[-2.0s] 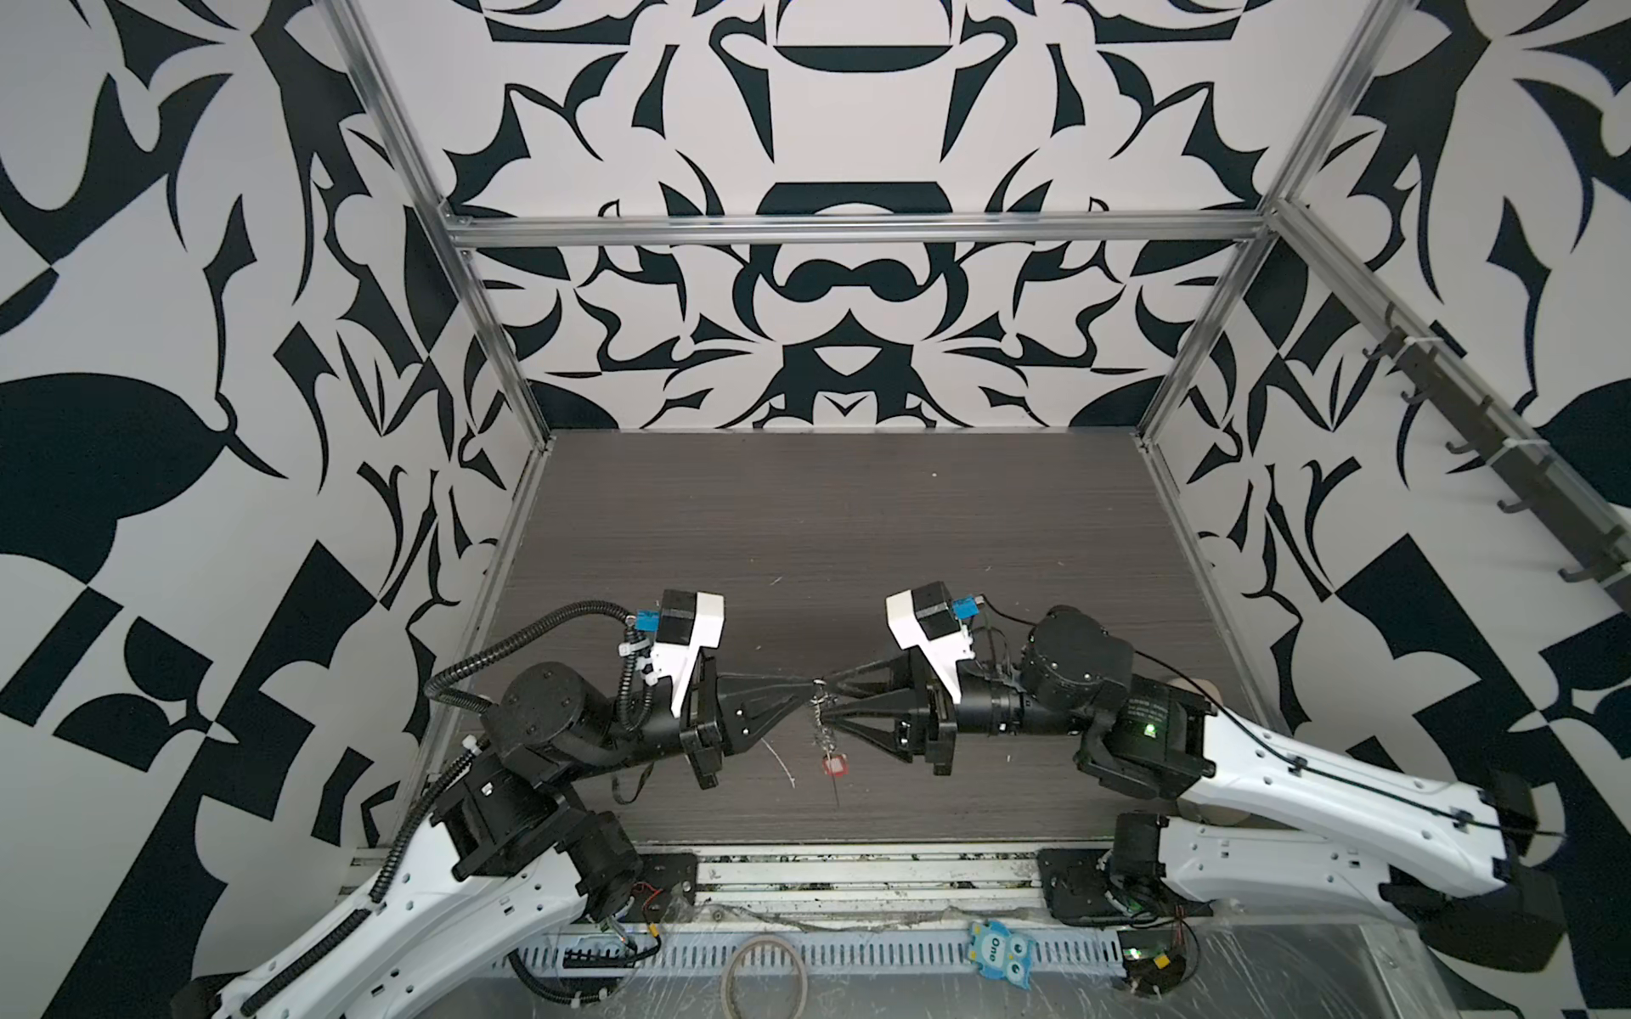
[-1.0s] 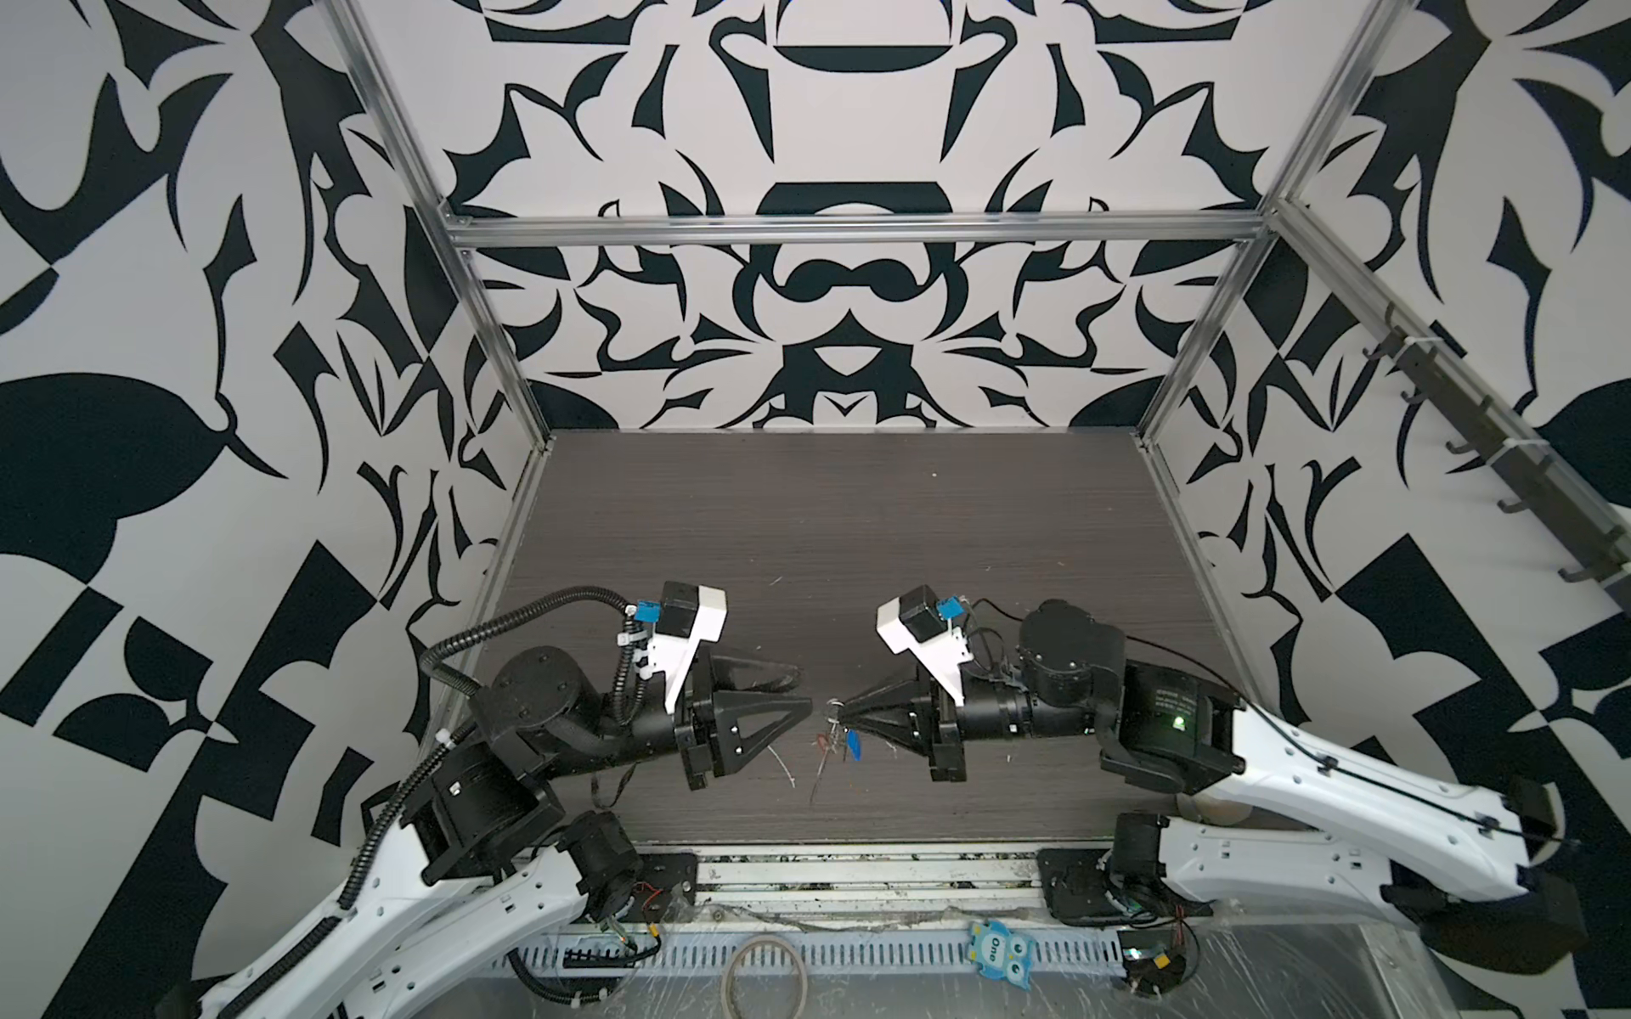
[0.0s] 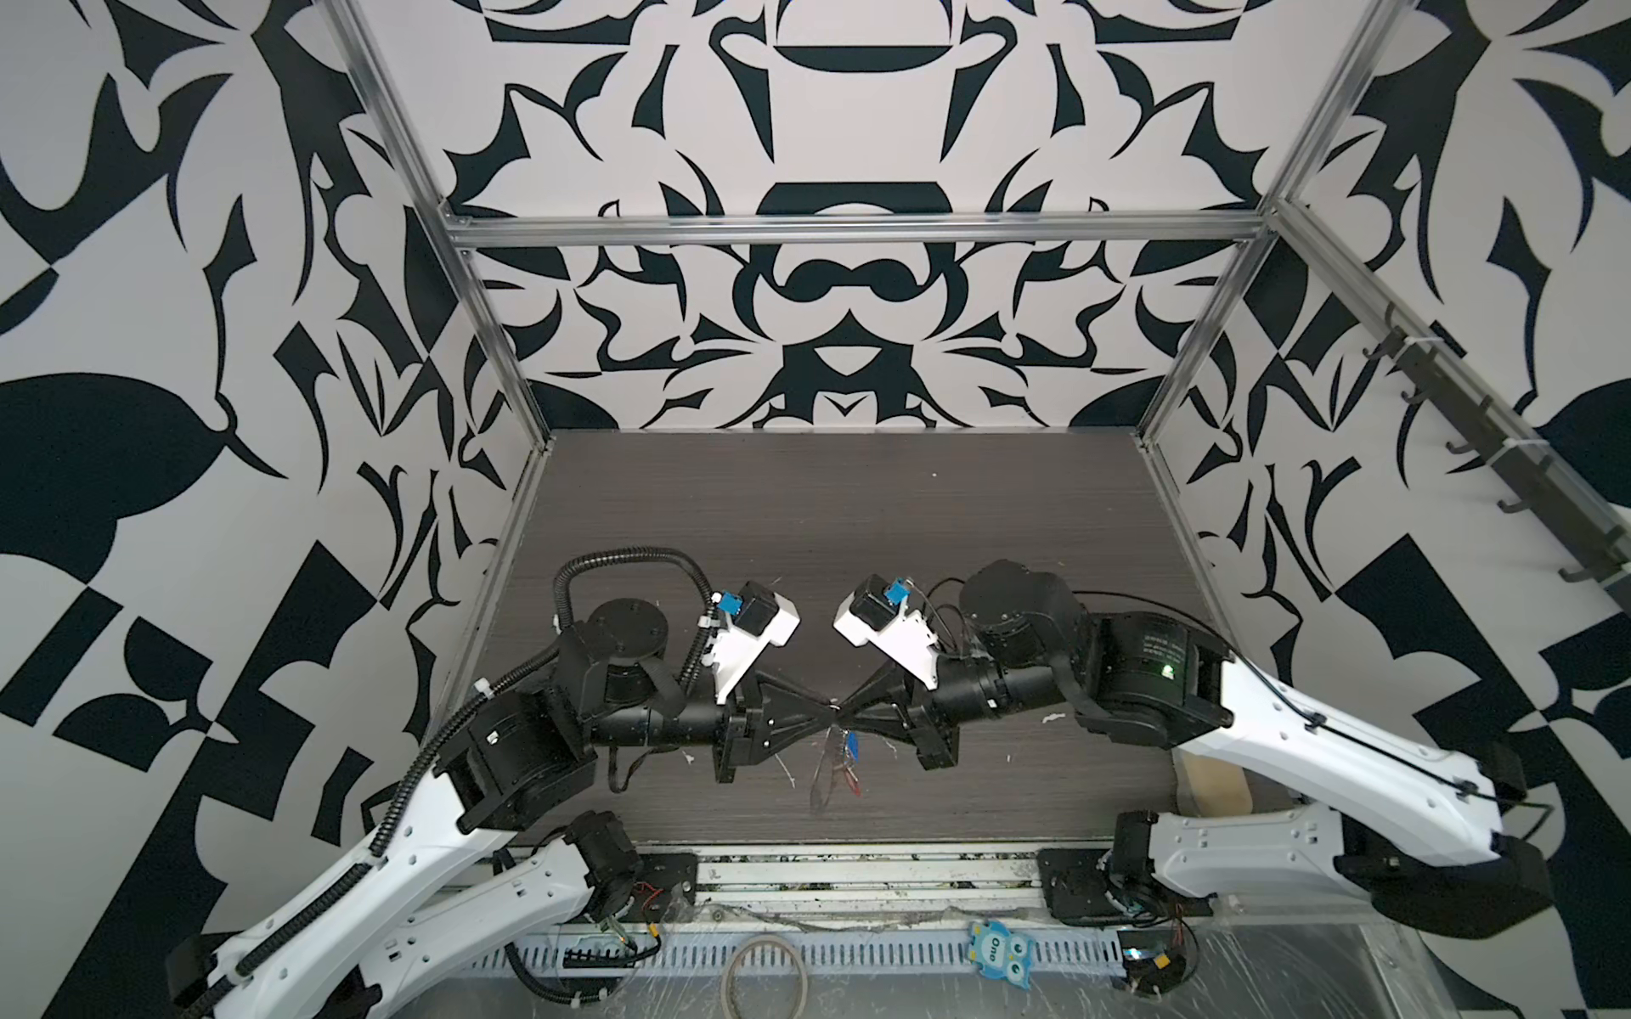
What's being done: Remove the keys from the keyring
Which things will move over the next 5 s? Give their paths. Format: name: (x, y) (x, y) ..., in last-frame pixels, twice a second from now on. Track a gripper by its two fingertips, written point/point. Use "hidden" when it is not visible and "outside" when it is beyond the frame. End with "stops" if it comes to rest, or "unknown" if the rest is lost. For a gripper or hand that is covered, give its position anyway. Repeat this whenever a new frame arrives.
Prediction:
metal keyring plate with handle: (826, 767) (828, 759) (821, 753) (825, 746) (823, 745) (821, 752) (808, 752) (802, 749) (816, 748) (807, 748) (794, 752)
key with blue tag: (851, 741) (841, 736) (838, 718) (837, 718) (833, 716) (833, 714) (830, 706) (828, 707) (824, 718) stops
key with red tag: (849, 774) (813, 744) (814, 761) (831, 743) (810, 745) (801, 758) (804, 754) (785, 754) (818, 751) (794, 757) (800, 759)
left gripper: (833, 703)/(833, 713) (826, 701)/(826, 708) (823, 687)/(823, 695) (822, 685)/(822, 692) (818, 683)/(818, 690) stops
right gripper: (838, 711)/(838, 721) (833, 695)/(831, 726) (853, 683)/(845, 724) (844, 676)/(837, 710) (833, 691)/(833, 699) (829, 694)/(829, 705) (822, 701)/(822, 712) (827, 692)/(814, 726) (840, 681)/(831, 719) (810, 683)/(805, 706) (808, 692)/(807, 705)

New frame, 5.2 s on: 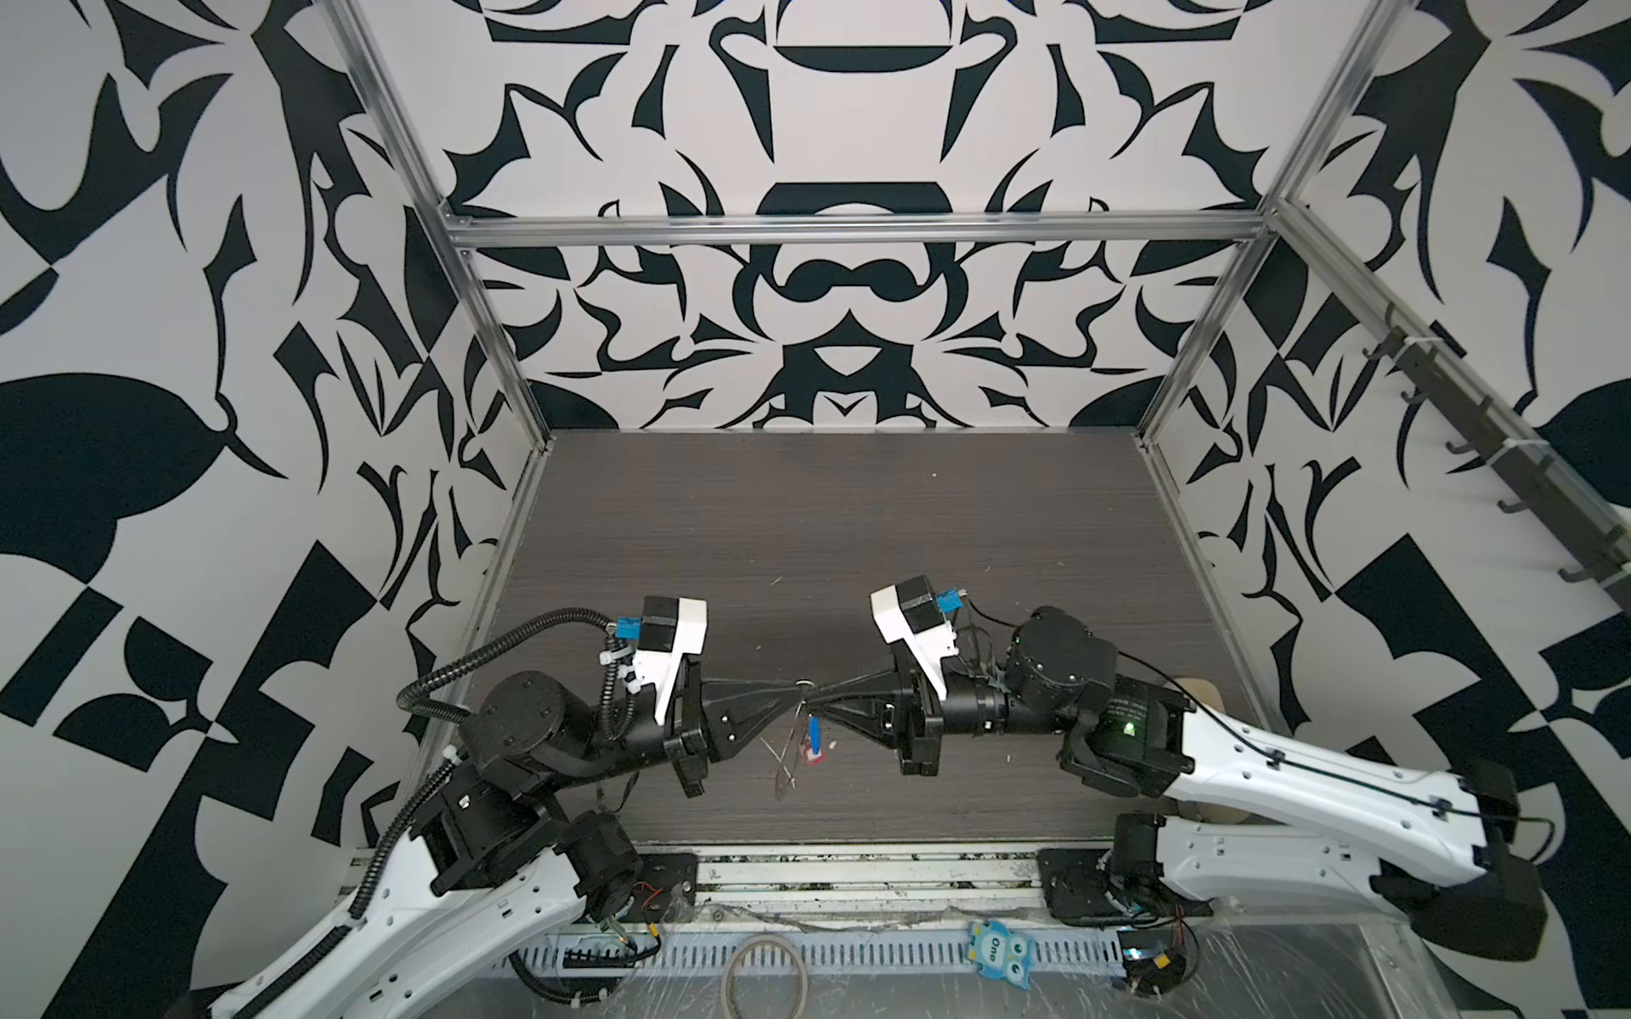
metal keyring plate with handle: (790, 752) (830, 760) (824, 768) (823, 767) (830, 768) (829, 763) (812, 755) (804, 752) (817, 748) (802, 748) (792, 759)
key with blue tag: (813, 729) (843, 739) (855, 747) (854, 747) (850, 745) (846, 741) (830, 730) (819, 719) (820, 712) (819, 707) hidden
key with red tag: (810, 754) (827, 746) (839, 760) (817, 781) (805, 778) (815, 765) (820, 752) (801, 754) (802, 755) (777, 766) hidden
left gripper: (805, 685)/(805, 693) (807, 677)/(820, 706) (818, 687)/(827, 714) (829, 701)/(830, 716) (831, 705)/(831, 714) (825, 703)/(825, 710) (811, 691)/(811, 699) (804, 685)/(804, 693) stops
right gripper: (808, 695)/(808, 706) (827, 706)/(827, 716) (835, 720)/(835, 729) (836, 721)/(836, 729) (834, 719)/(834, 727) (827, 709)/(829, 728) (828, 691)/(826, 729) (823, 683)/(818, 726) (814, 688)/(811, 714) stops

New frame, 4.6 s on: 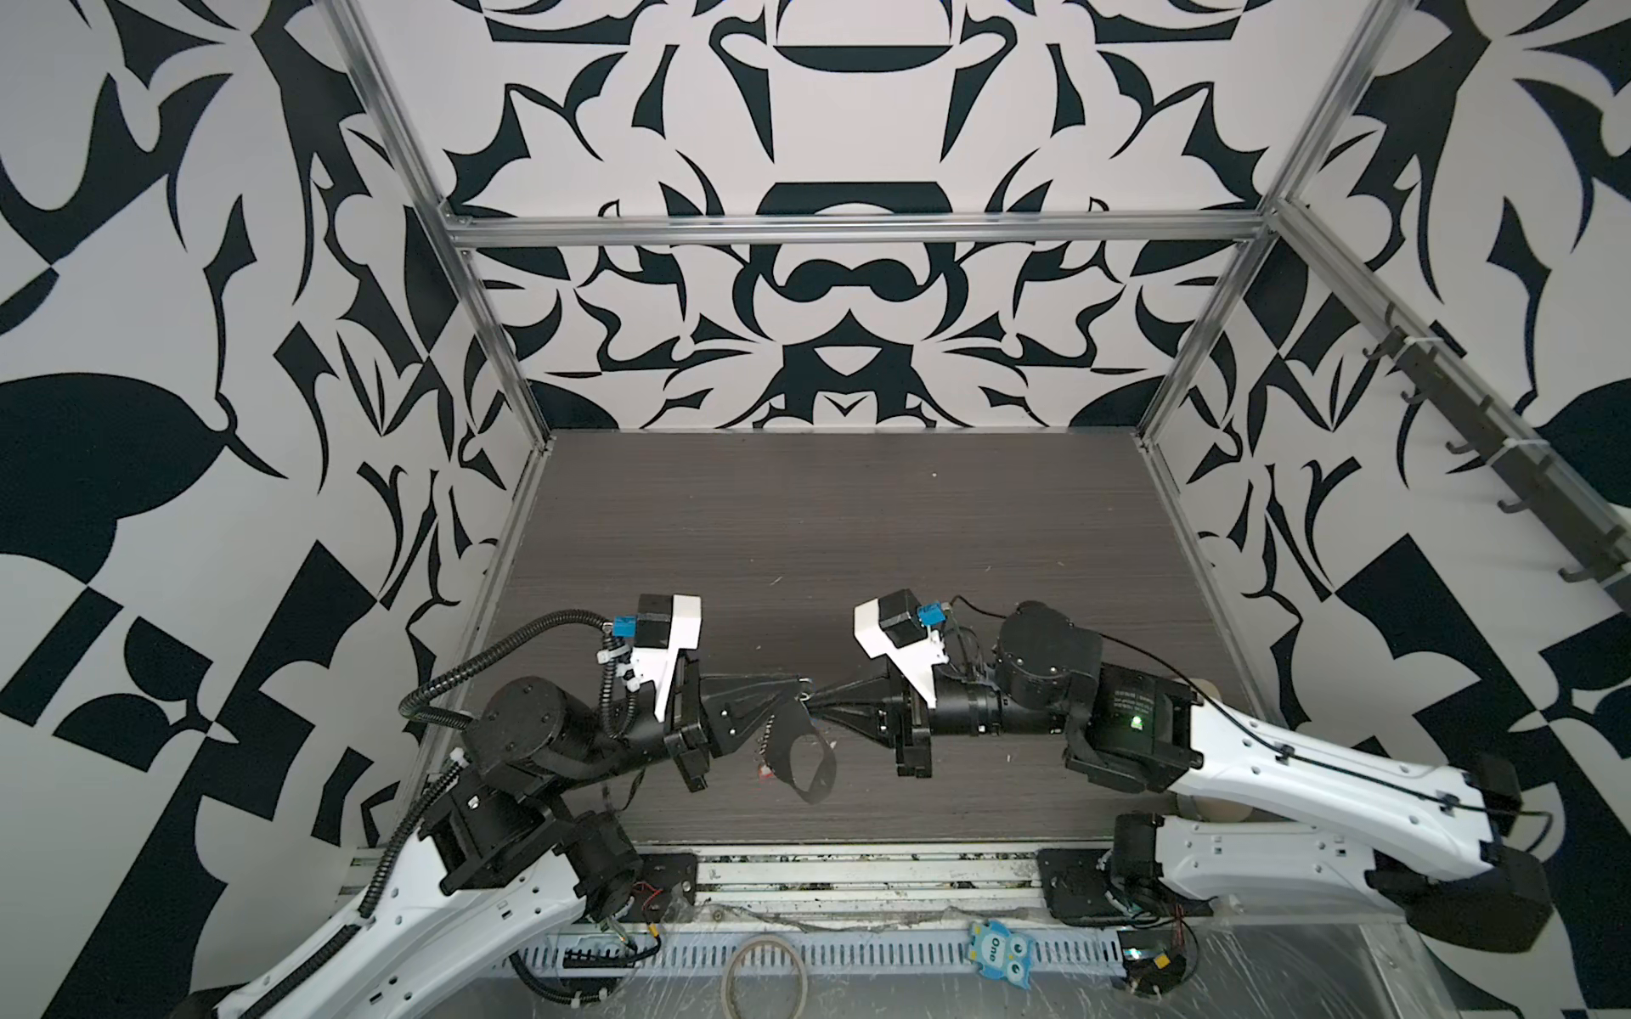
metal keyring plate with handle: (798, 749) (790, 762) (768, 753) (766, 743) (777, 744) (785, 711) (805, 703) (791, 708) (819, 701) (828, 706) (820, 693)
key with blue tag: (818, 706) hidden hidden (906, 670) (910, 729) (907, 736) hidden (907, 736) stops
left gripper: (800, 680)/(800, 688) (800, 675)/(800, 683) (784, 675)/(784, 683) (775, 673)/(775, 680) (772, 670)/(772, 678) (762, 657)/(765, 662) (772, 645)/(775, 650) (767, 645)/(782, 654) (770, 658)/(793, 692) (783, 674)/(806, 704) (796, 666)/(809, 678)
right gripper: (808, 698)/(808, 708) (810, 693)/(813, 703) (867, 650)/(868, 658) (903, 660)/(904, 669) (917, 708)/(917, 721) (917, 637)/(894, 652) (810, 675)/(798, 721) (803, 692)/(802, 702) (835, 676)/(835, 684) (843, 672)/(844, 681) (847, 652)/(844, 671)

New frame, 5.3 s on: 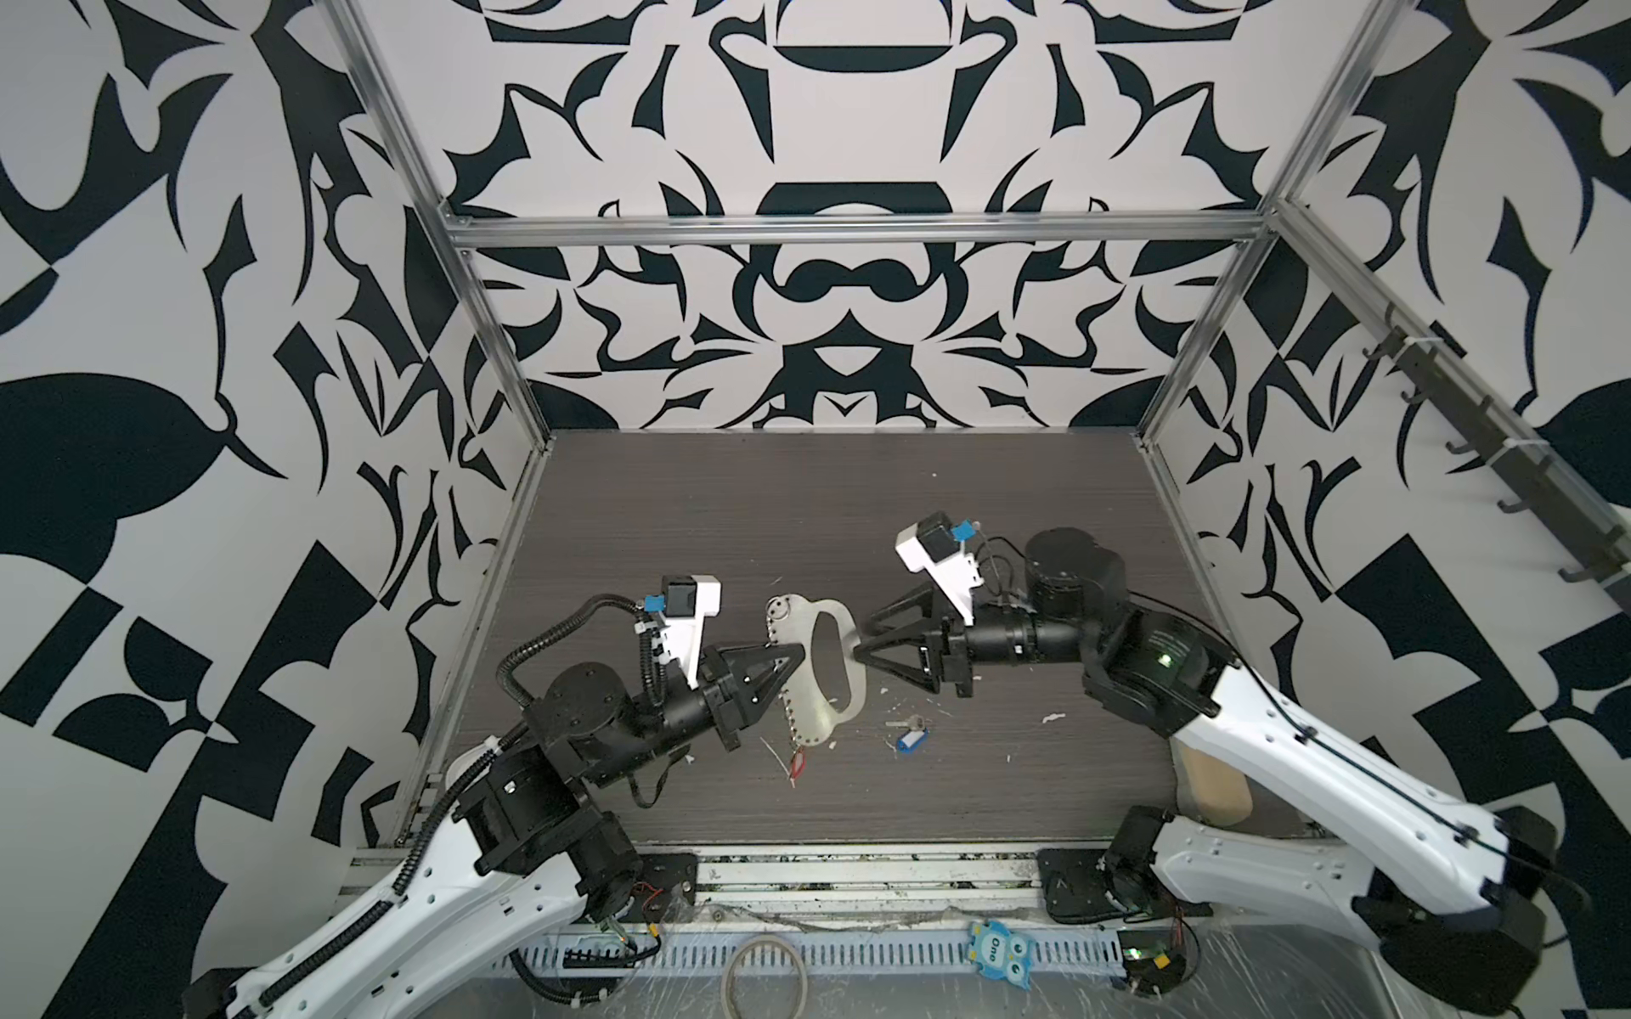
metal keyring plate with handle: (815, 670) (779, 623) (762, 610) (759, 606) (761, 601) (793, 617) (816, 641) (812, 664) (805, 670) (796, 634) (791, 619)
key with red tag: (795, 764) (790, 706) (785, 694) (781, 695) (785, 687) (819, 710) (846, 739) (853, 752) (855, 737) (847, 678) (851, 664)
left gripper: (800, 647)/(805, 655) (763, 603)/(766, 611) (745, 592)/(749, 600) (742, 589)/(747, 596) (742, 583)/(747, 591) (718, 610)/(735, 619) (708, 638)/(733, 649) (734, 647)/(751, 661) (755, 645)/(764, 658) (753, 616)/(759, 623) (747, 602)/(754, 609)
right gripper: (859, 627)/(851, 655) (850, 658)/(839, 691) (826, 677)/(810, 710) (814, 648)/(802, 668) (798, 627)/(794, 635) (830, 633)/(828, 640) (855, 646)/(855, 654) (853, 664)/(853, 671) (858, 667)/(857, 676) (870, 647)/(862, 663) (868, 646)/(854, 667)

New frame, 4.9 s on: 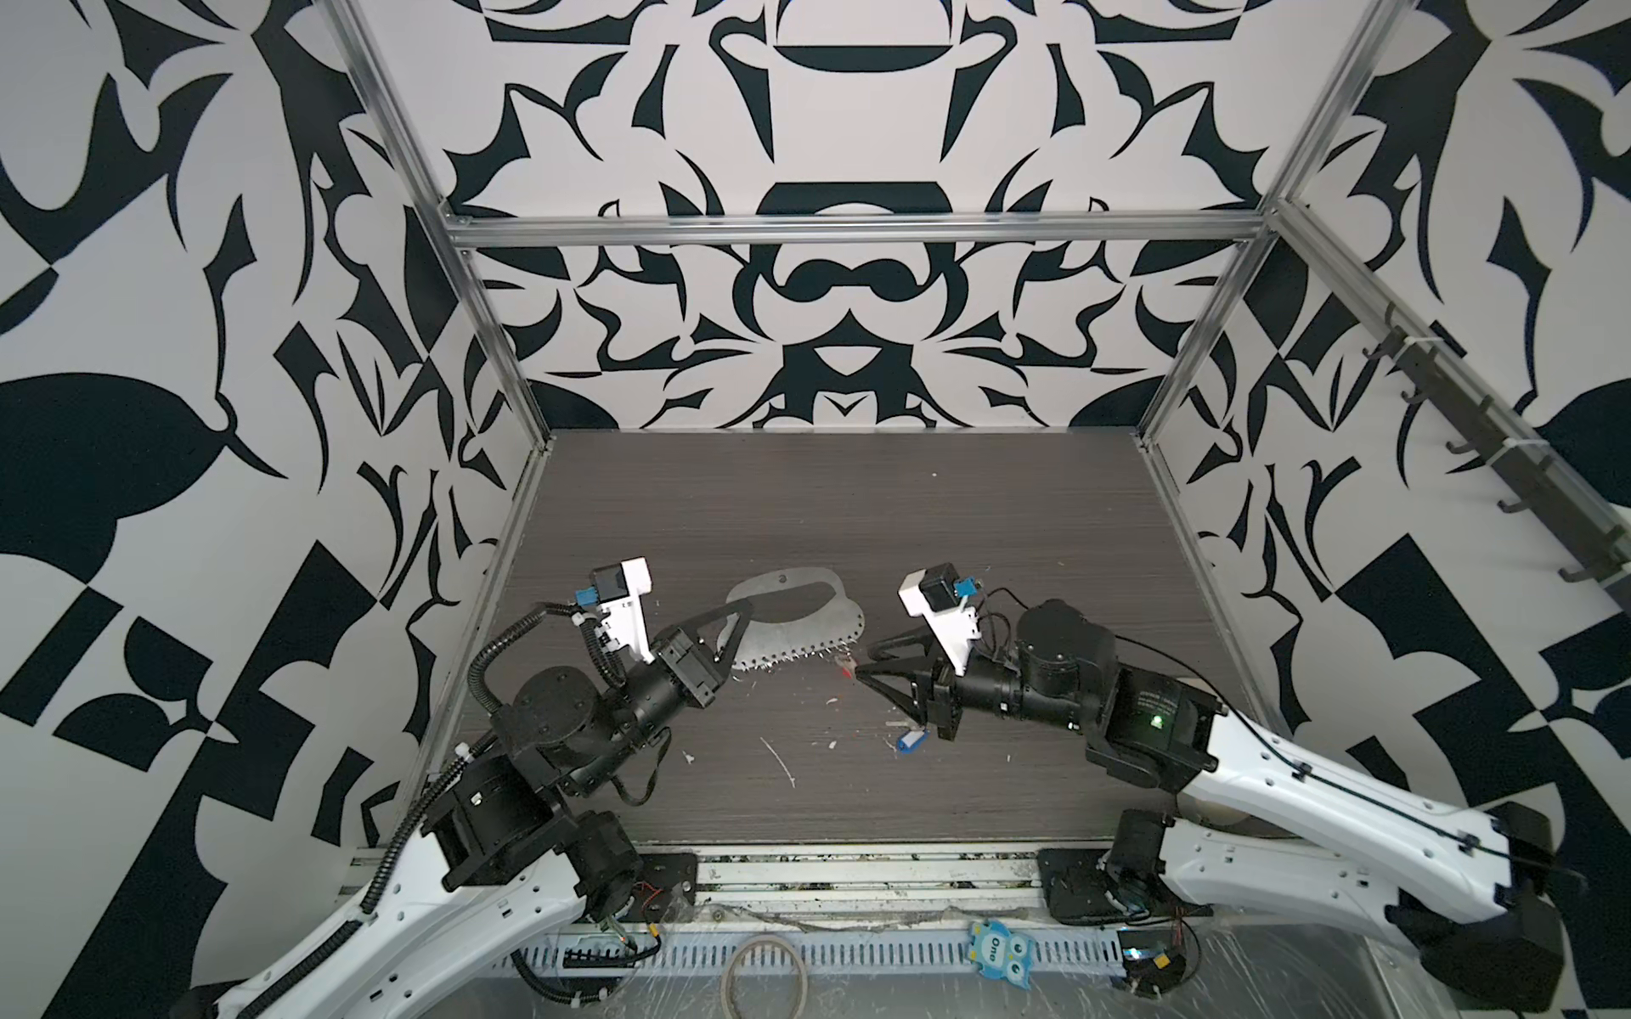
metal keyring plate with handle: (790, 619) (794, 619) (794, 619) (793, 619) (793, 621) (793, 619) (791, 622) (790, 625) (790, 625) (799, 639) (820, 680)
left gripper: (747, 601)/(754, 609) (749, 603)/(754, 611) (747, 605)/(752, 613) (744, 606)/(749, 614) (744, 606)/(749, 614) (742, 606)/(747, 614) (742, 609)/(747, 617) (742, 613)/(747, 620) (740, 613)/(745, 620) (731, 618)/(737, 626) (715, 631)/(727, 639)

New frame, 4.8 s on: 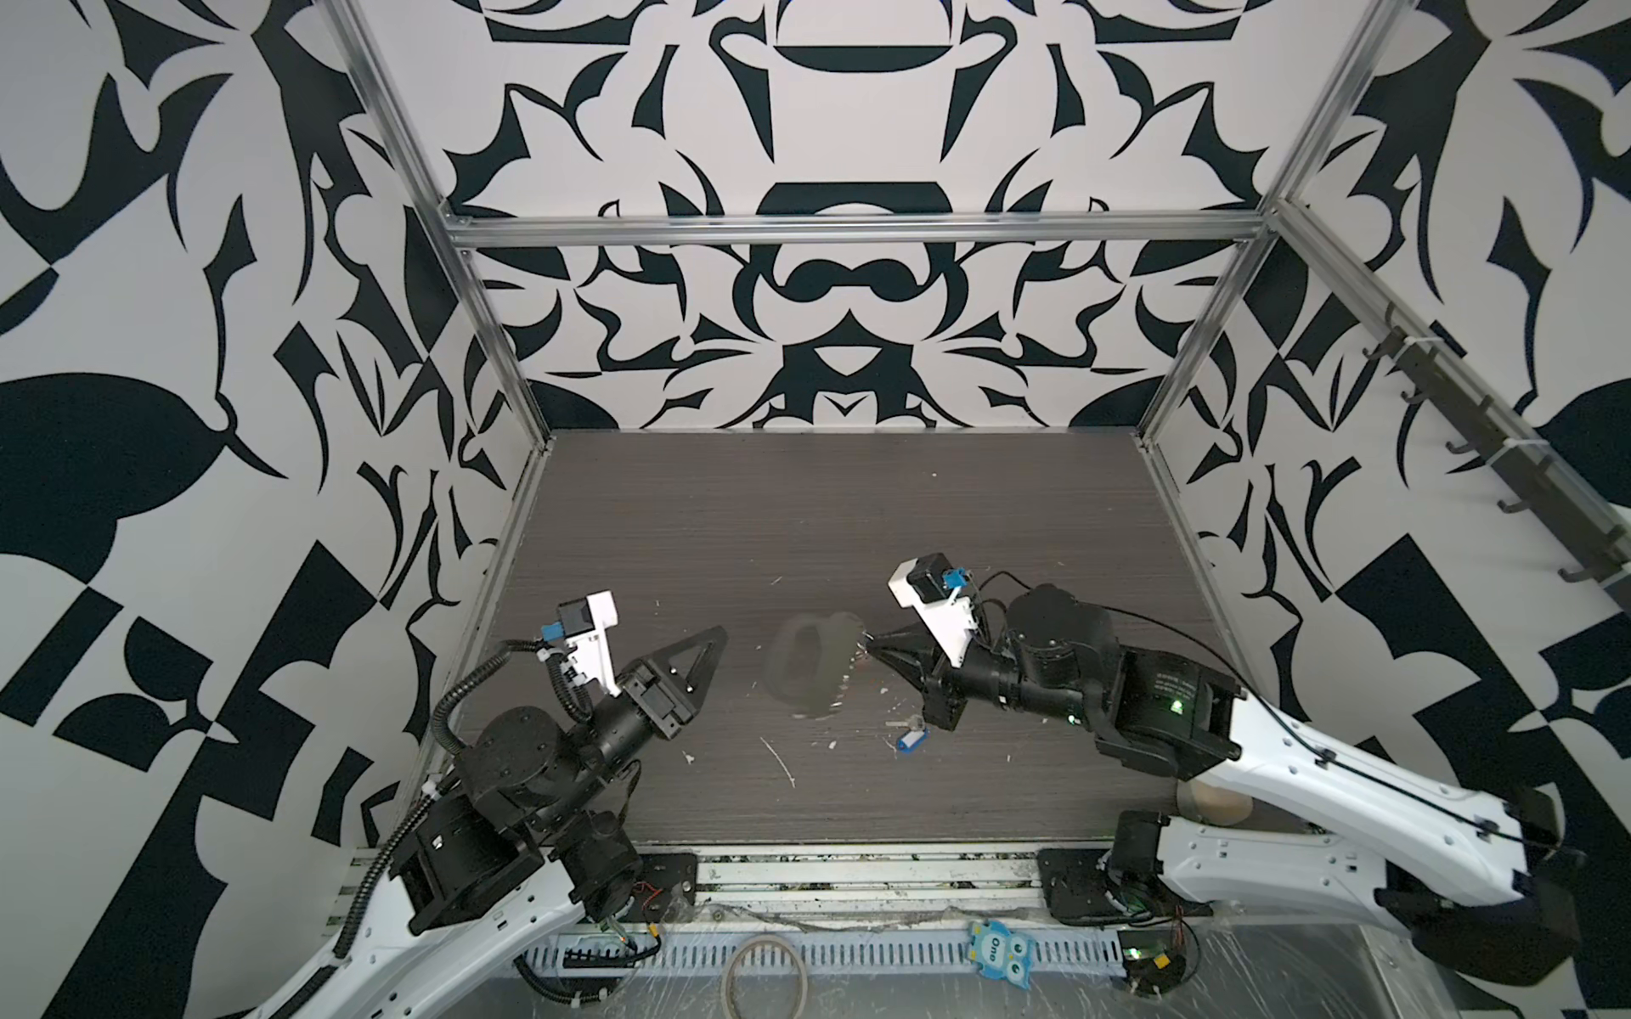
metal keyring plate with handle: (813, 662) (831, 706) (831, 680) (833, 674) (831, 687) (823, 699) (814, 705) (811, 708) (806, 710) (808, 721) (787, 723)
key with red tag: (872, 652) (861, 670) (874, 645) (872, 638) (874, 653) (868, 672) (860, 667) (859, 665) (859, 673) (859, 685) (861, 695)
left gripper: (719, 627)/(726, 637) (709, 637)/(729, 642) (772, 660)/(805, 670) (794, 660)/(805, 668) (806, 668)/(809, 675) (804, 678)/(804, 686) (797, 680)/(797, 688) (793, 680)/(793, 688) (791, 682)/(791, 690) (793, 680)/(793, 688) (790, 652)/(790, 660)
right gripper: (866, 639)/(866, 647) (854, 657)/(854, 665) (864, 632)/(864, 639) (862, 624)/(862, 633) (863, 634)/(863, 642) (864, 647)/(864, 655) (852, 650)/(852, 657) (849, 652)/(849, 659) (849, 660)/(849, 668) (851, 670)/(851, 678) (856, 683)/(856, 690)

